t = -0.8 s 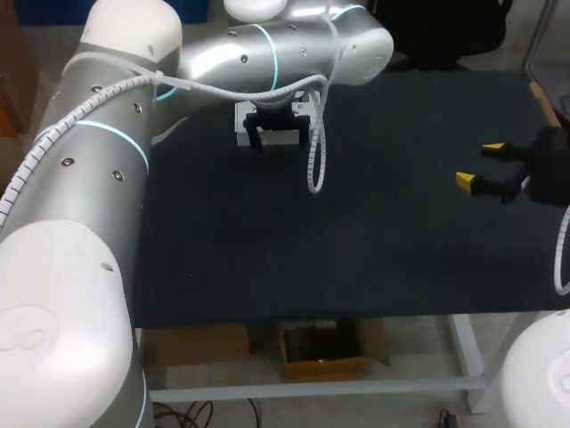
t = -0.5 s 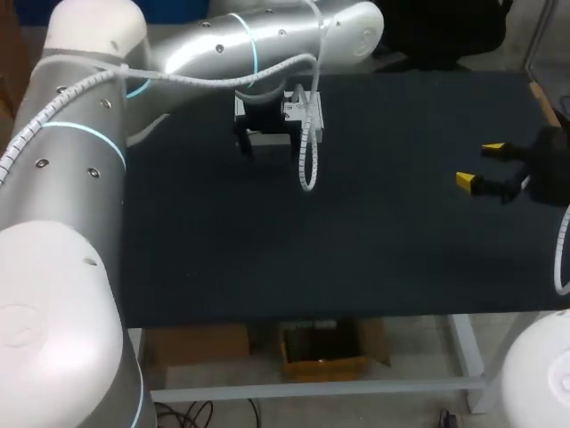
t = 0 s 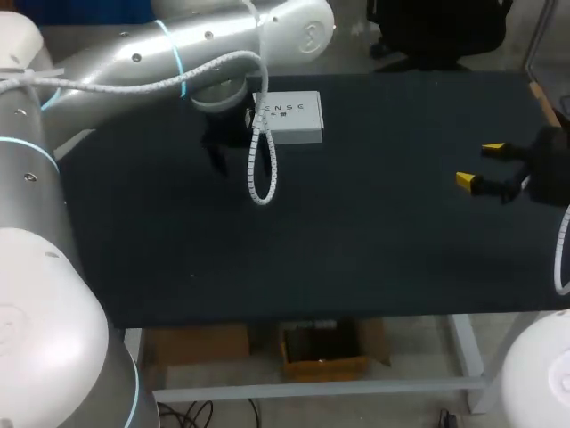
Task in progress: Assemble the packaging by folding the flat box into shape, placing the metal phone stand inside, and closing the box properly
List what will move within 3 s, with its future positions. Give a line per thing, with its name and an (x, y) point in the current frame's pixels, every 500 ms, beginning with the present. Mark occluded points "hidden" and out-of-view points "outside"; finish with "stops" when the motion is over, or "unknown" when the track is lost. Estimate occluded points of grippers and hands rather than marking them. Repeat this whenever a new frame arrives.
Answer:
robot's left gripper: (247, 166) (231, 176) (233, 168) (226, 165) (223, 160) (212, 155) (212, 153)

